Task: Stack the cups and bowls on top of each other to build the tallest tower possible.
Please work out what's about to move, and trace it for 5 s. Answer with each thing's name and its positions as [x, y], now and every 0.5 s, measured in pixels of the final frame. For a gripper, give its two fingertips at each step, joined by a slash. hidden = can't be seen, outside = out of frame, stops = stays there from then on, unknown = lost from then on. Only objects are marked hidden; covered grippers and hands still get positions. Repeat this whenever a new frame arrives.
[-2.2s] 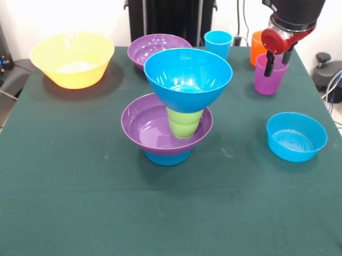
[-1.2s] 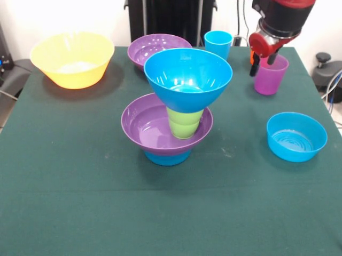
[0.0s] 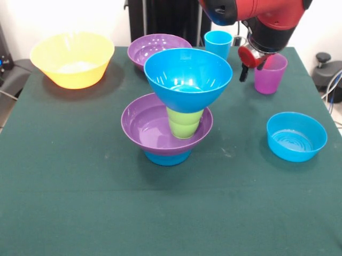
translucent purple cup: [269, 73] [271, 74] [271, 74] [271, 74] [271, 74] [271, 75] [270, 74] [275, 71] [278, 70] [281, 65] [282, 45]
gripper: [259, 68]/[247, 77] [260, 66]/[247, 74] [266, 54]/[253, 63] [269, 51]/[256, 59] [273, 65]/[261, 73] [276, 72]/[263, 80] [270, 73]/[257, 82] [272, 73]/[263, 79] [268, 76]/[268, 76] [269, 73]/[269, 73] [271, 50]/[271, 50]

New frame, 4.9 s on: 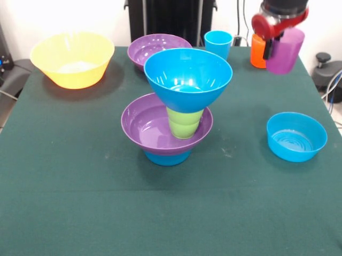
translucent purple cup: [284, 51] [270, 20] [243, 13] [210, 11] [190, 15] [182, 22] [187, 28] [187, 30] [183, 29] [186, 29] [193, 29]
gripper: [272, 56]/[272, 56] [258, 24]/[258, 24] [225, 14]/[225, 14] [192, 12]/[192, 12] [171, 16]/[171, 16] [166, 24]/[166, 24] [171, 31]/[171, 31] [171, 33]/[171, 33] [167, 32]/[167, 32] [169, 32]/[169, 32] [178, 32]/[178, 32]

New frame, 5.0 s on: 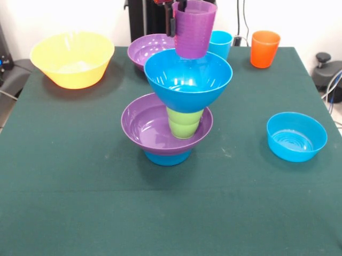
translucent purple cup: [193, 29] [193, 32] [193, 43] [191, 54] [184, 55] [184, 53] [183, 54] [183, 56] [181, 59] [180, 60] [178, 61]
gripper: [178, 32]/[178, 32] [177, 35]/[177, 35] [177, 48]/[177, 48] [175, 58]/[175, 58] [168, 59]/[168, 59] [168, 57]/[168, 57] [168, 58]/[168, 58] [166, 62]/[166, 62] [165, 64]/[165, 64] [165, 66]/[165, 66] [163, 66]/[163, 66]

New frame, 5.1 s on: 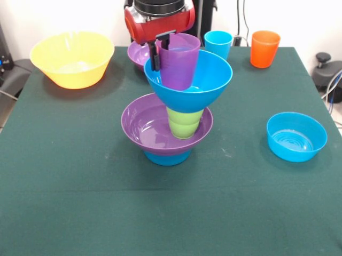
translucent purple cup: [178, 61] [173, 61] [172, 63] [175, 62] [177, 62] [181, 66] [184, 71] [184, 70] [181, 67] [177, 66] [176, 66]
gripper: [162, 66]/[162, 66] [157, 66]/[157, 66] [156, 68]/[156, 68] [161, 68]/[161, 68] [162, 67]/[162, 67] [168, 72]/[168, 72] [169, 77]/[169, 77] [170, 76]/[170, 76] [166, 72]/[166, 72] [163, 72]/[163, 72] [162, 73]/[162, 73]

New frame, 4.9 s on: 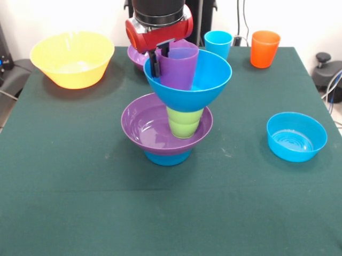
translucent purple cup: [177, 66] [170, 63] [164, 64] [165, 63] [164, 64] [164, 64] [165, 68] [162, 77] [153, 91] [164, 120] [183, 125]
large blue bowl: [188, 78] [171, 73] [156, 74] [157, 72] [156, 73] [156, 73] [155, 77] [155, 85] [159, 94] [172, 105] [175, 105]
light green cup: [184, 117] [179, 110] [176, 106] [176, 106] [176, 106] [176, 106] [177, 107] [176, 107] hidden hidden hidden
gripper: [162, 73]/[162, 73] [172, 69]/[153, 76] [172, 69]/[152, 76] [172, 69]/[152, 76] [172, 69]/[152, 76] [171, 68]/[152, 75] [181, 64]/[160, 72] [185, 66]/[164, 73] [184, 66]/[164, 73] [185, 66]/[164, 73] [187, 69]/[167, 77]

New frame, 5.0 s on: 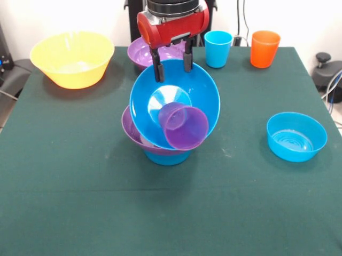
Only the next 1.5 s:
gripper: [187, 69]/[167, 77] [187, 70]/[167, 77] [186, 64]/[165, 71] [190, 49]/[167, 57]

